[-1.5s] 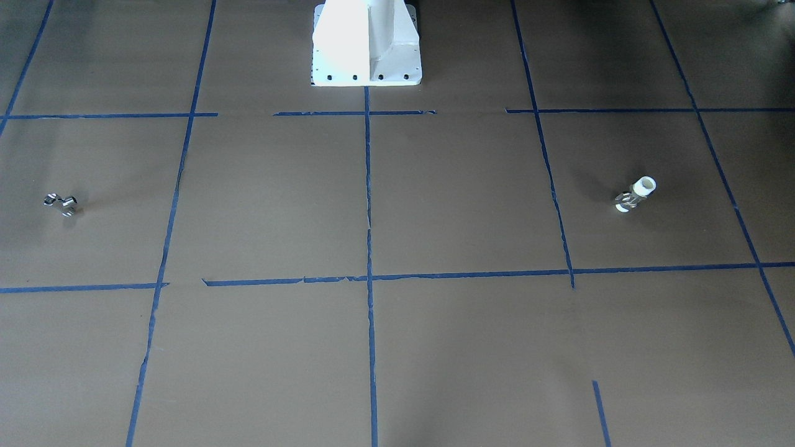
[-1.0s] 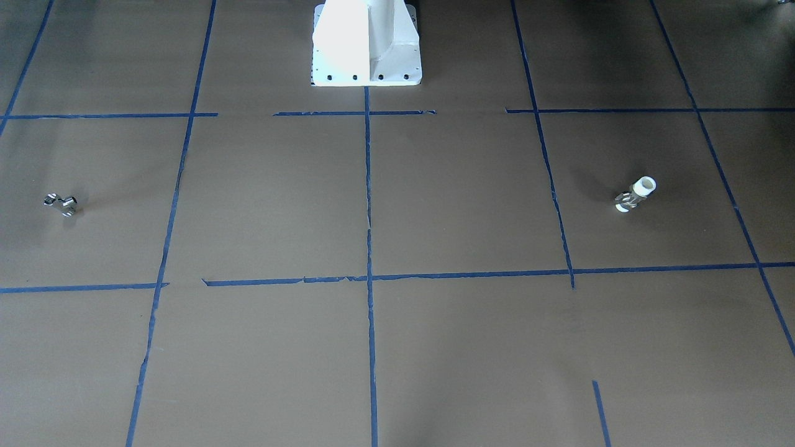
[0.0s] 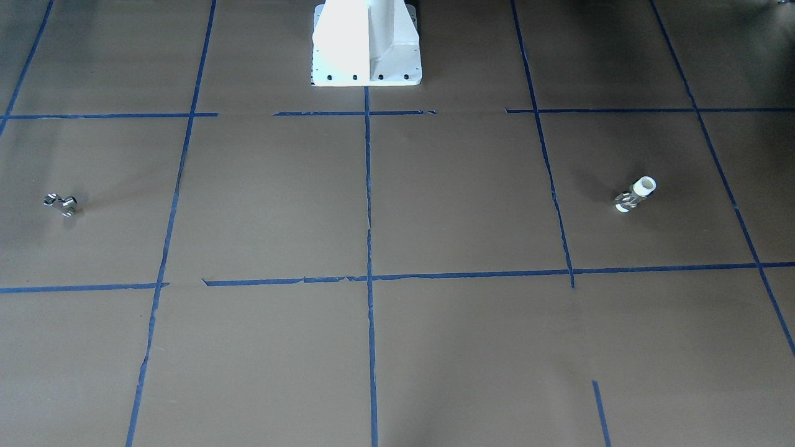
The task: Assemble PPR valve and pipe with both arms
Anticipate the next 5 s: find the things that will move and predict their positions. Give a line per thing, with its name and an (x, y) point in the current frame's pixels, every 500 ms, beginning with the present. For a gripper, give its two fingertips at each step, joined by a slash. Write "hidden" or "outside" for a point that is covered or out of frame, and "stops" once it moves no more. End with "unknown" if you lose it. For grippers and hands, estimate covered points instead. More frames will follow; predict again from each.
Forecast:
white PPR valve with metal body: (635, 194) (635, 194) (635, 194) (635, 194) (635, 194) (634, 194) (633, 195) (630, 193) (609, 198) (541, 203) (449, 205)
robot's left gripper: outside outside/(748, 187) (700, 188)/(659, 186) (663, 184)/(623, 184) (660, 187)/(620, 187) (656, 189)/(622, 190) (647, 191)/(628, 191) (646, 188)/(627, 189) (629, 191)/(609, 190) (541, 197)/(520, 195) (435, 195)/(414, 194)

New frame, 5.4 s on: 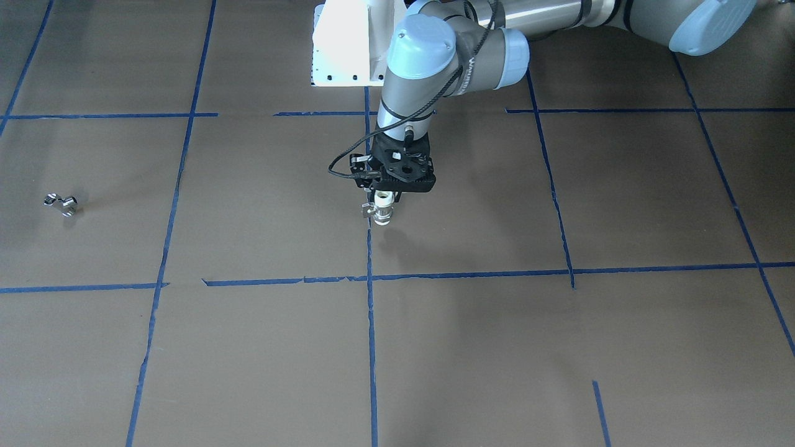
white PPR valve with metal body: (381, 207) (372, 198) (369, 194) stops
robot's left gripper: (394, 201)/(372, 200) (381, 194)/(360, 192) (378, 190)/(357, 188) (385, 189)/(352, 186) (402, 185)/(357, 180) (462, 181)/(415, 175) (601, 206)/(550, 197) outside/(745, 180) outside stops
robot's right gripper: outside outside outside outside outside outside outside outside outside (43, 198)/outside (69, 196)/(20, 208)

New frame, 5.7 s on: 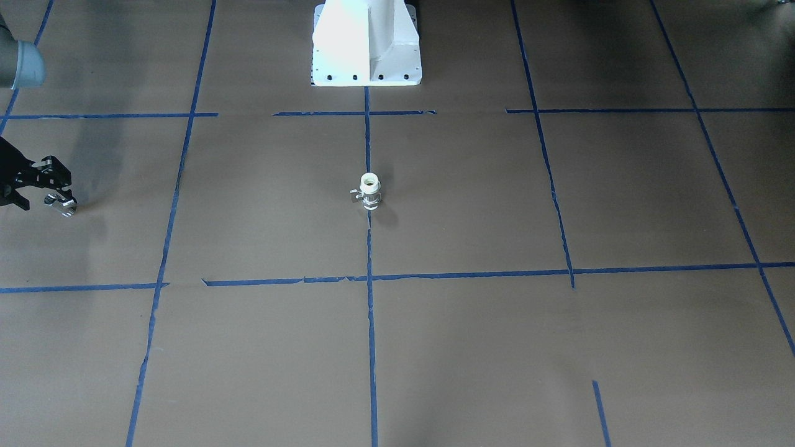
chrome pipe fitting: (62, 204) (82, 209) (103, 214) (149, 210) (254, 187) (342, 162) (357, 161) (371, 160) (371, 163) stops
robot's right gripper: (68, 198)/(28, 208) (61, 203)/(47, 207) (77, 205)/(62, 209) (146, 215)/(131, 217) (265, 191)/(250, 192) (344, 160)/(329, 160) (372, 156)/(358, 155) (376, 160)/(362, 159) (374, 163)/(361, 163) stops

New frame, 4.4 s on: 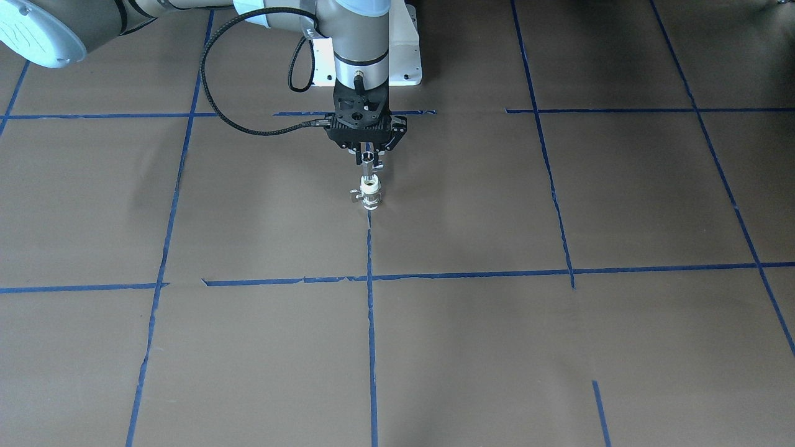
robot's right gripper: (374, 164)/(360, 163) (372, 166)/(359, 165) (373, 166)/(360, 166) (373, 166)/(360, 166) (374, 166)/(360, 165) (374, 167)/(360, 166) (374, 168)/(360, 167) (374, 168)/(359, 167) (389, 165)/(345, 163) (391, 163)/(344, 161) (357, 185)/(306, 186)

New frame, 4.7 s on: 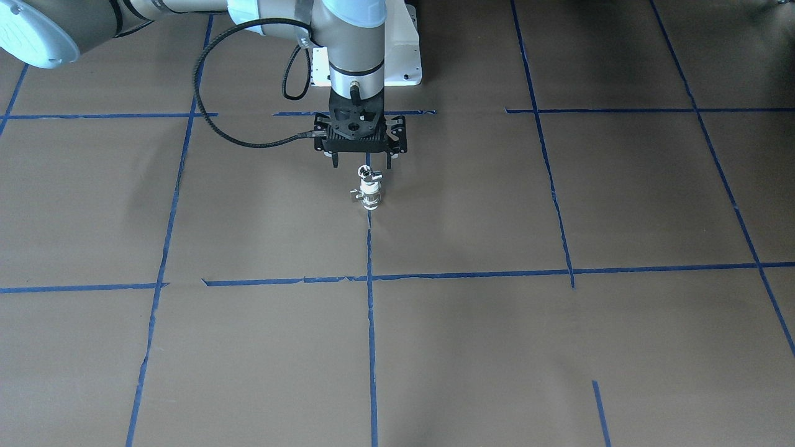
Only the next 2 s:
robot's right gripper: (386, 167)/(338, 166) (314, 205)/(261, 208) (132, 246)/(68, 261) outside outside

